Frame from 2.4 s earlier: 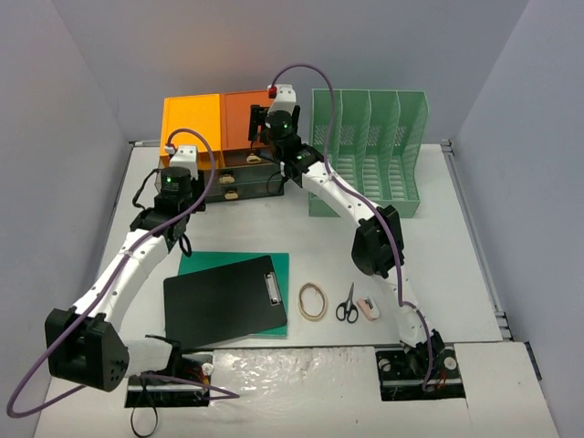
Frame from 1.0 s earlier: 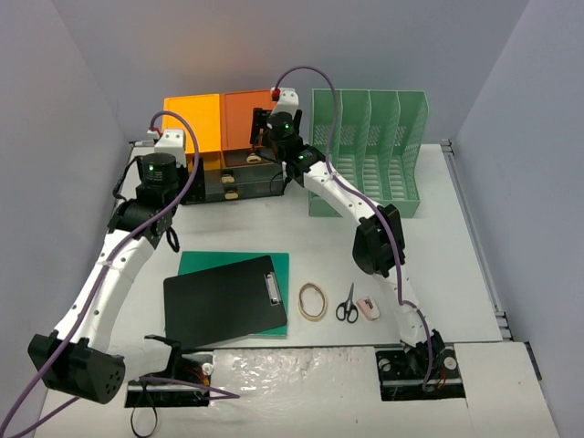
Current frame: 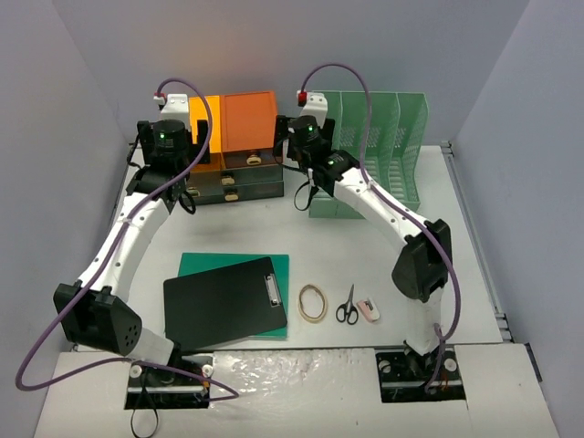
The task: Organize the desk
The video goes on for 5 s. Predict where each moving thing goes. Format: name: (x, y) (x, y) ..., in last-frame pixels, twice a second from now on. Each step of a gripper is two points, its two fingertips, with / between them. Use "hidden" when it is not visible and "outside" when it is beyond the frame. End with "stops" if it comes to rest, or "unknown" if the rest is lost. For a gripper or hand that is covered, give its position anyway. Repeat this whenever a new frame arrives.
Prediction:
beige tape roll: (313, 301) (313, 301) (313, 301) (313, 301) (308, 301) (299, 291) (272, 250) (239, 198) (241, 157) (210, 163) (202, 164)
left gripper: (169, 164)/(206, 163) (162, 149)/(200, 147) (160, 143)/(199, 141) (160, 143)/(199, 141) (160, 143)/(199, 141) (160, 143)/(199, 141) (159, 144)/(198, 142) (155, 146)/(194, 144) (156, 153)/(195, 151) (153, 157)/(192, 155) (149, 158)/(188, 154)
right gripper: (278, 155)/(314, 157) (298, 213)/(330, 214) (311, 271)/(342, 271) (312, 298)/(341, 298) (313, 304)/(327, 304) (308, 296)/(314, 296) (282, 256)/(289, 256) (250, 203)/(256, 203) (253, 162)/(259, 162) (222, 166)/(229, 165) (214, 167)/(220, 166)

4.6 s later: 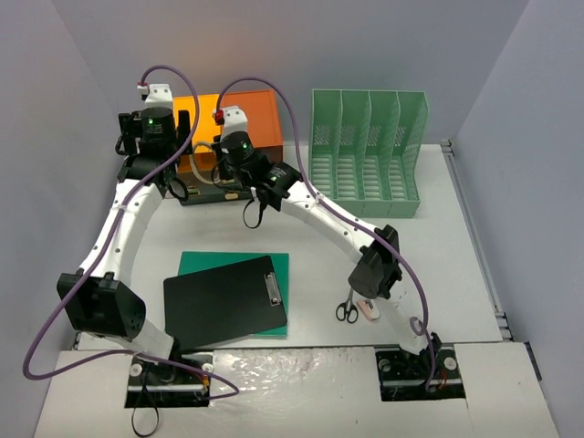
beige tape roll: (206, 163) (201, 164) (196, 165) (191, 169) (188, 175) (195, 178) stops
left gripper: (152, 158)/(192, 155) (148, 158)/(187, 154) (144, 158)/(183, 154) (142, 158)/(182, 154) (143, 160)/(182, 155) (144, 163)/(184, 158) (146, 172)/(185, 168) (148, 191)/(185, 187) (146, 203)/(183, 199) (156, 208)/(191, 203) (167, 205)/(200, 202)
right gripper: (218, 166)/(224, 165) (213, 167)/(220, 166) (208, 168)/(215, 167) (199, 180)/(215, 175) (197, 187)/(225, 179) (215, 168)/(247, 162) (233, 155)/(266, 151) (252, 146)/(285, 145) stops

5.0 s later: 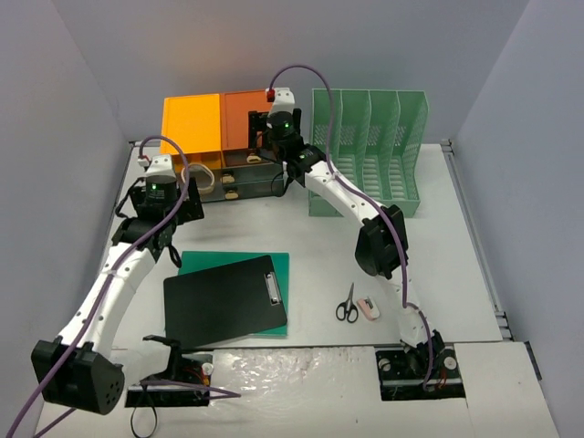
small yellow-framed drawer: (193, 183) (193, 172) (192, 158) stops
wide translucent drawer: (225, 171) (225, 171) (225, 171) (225, 171) (225, 171) (225, 171) (226, 170) (226, 167) (226, 169) (226, 176) (225, 190)
left gripper: (168, 203)/(201, 201) (180, 188)/(209, 186) (180, 168)/(210, 166) (178, 173)/(209, 171) (184, 183)/(215, 180) (211, 196)/(241, 194) (221, 181)/(247, 181) (222, 176)/(240, 176) (226, 179)/(233, 179) (225, 191)/(233, 191) (224, 208)/(231, 208)

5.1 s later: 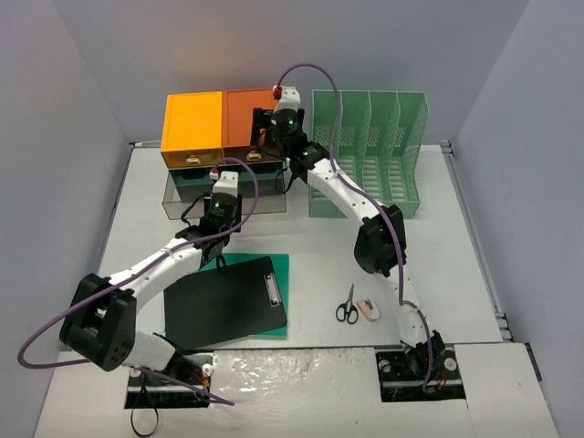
left gripper: (224, 211)/(231, 211) (221, 209)/(234, 210) (217, 208)/(241, 208) (213, 206)/(241, 207) (207, 200)/(237, 201) (201, 194)/(233, 195) (198, 189)/(230, 191) stops
right gripper: (255, 144)/(287, 145) (255, 144)/(287, 145) (255, 144)/(287, 145) (263, 159)/(295, 160) (287, 203)/(319, 205) (311, 247)/(342, 250) (330, 278)/(359, 283) (340, 292)/(368, 300) (351, 305)/(377, 316) (351, 305)/(375, 316) (349, 302)/(368, 309)

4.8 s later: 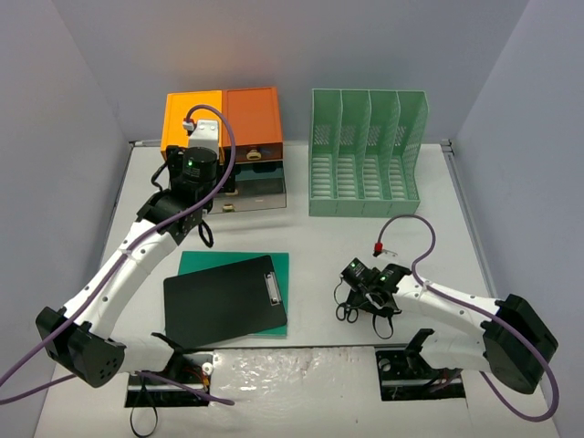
left gripper: (196, 186)/(228, 188) (196, 186)/(228, 188) (197, 186)/(229, 188) (197, 186)/(229, 188) (195, 186)/(227, 188) (191, 187)/(225, 188) (188, 187)/(222, 187) (185, 187)/(220, 187) stops
right gripper: (351, 304)/(372, 313) (347, 300)/(362, 305) (346, 297)/(359, 302) (346, 295)/(357, 299) (320, 261)/(331, 264) (287, 219)/(299, 220) (266, 187)/(278, 186) (260, 184)/(271, 182) (255, 192)/(266, 190) (254, 193)/(265, 191) (249, 194)/(271, 192)

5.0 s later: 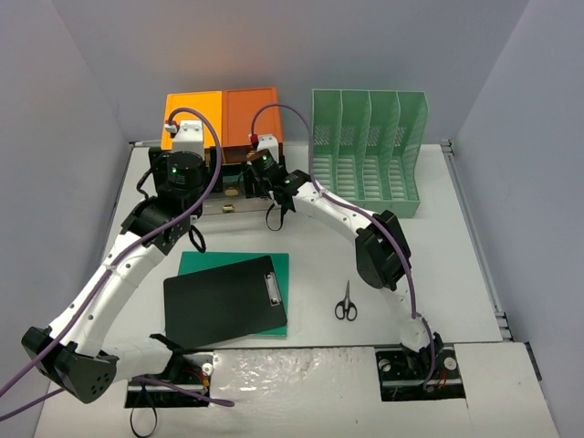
wide translucent drawer: (227, 189) (227, 189) (227, 189) (227, 189) (227, 189) (227, 189) (227, 189) (227, 189) (227, 184) (226, 172) (226, 168)
small pink stapler: hidden hidden (260, 189) (260, 189) (260, 189) (260, 189) (260, 189) (260, 189) (259, 184) (259, 172) (259, 167)
left gripper: (182, 188)/(217, 188) (181, 193)/(217, 193) (181, 198)/(216, 197) (181, 207)/(217, 206) (186, 218)/(219, 217) (194, 225)/(226, 223) (204, 222)/(234, 220) (209, 213)/(239, 212) (211, 201)/(240, 200) (210, 185)/(238, 184) (213, 178)/(241, 177)
right gripper: (249, 194)/(271, 192) (253, 179)/(281, 177) (257, 164)/(292, 163) (258, 152)/(292, 152) (260, 143)/(292, 147) (261, 139)/(292, 145) stops

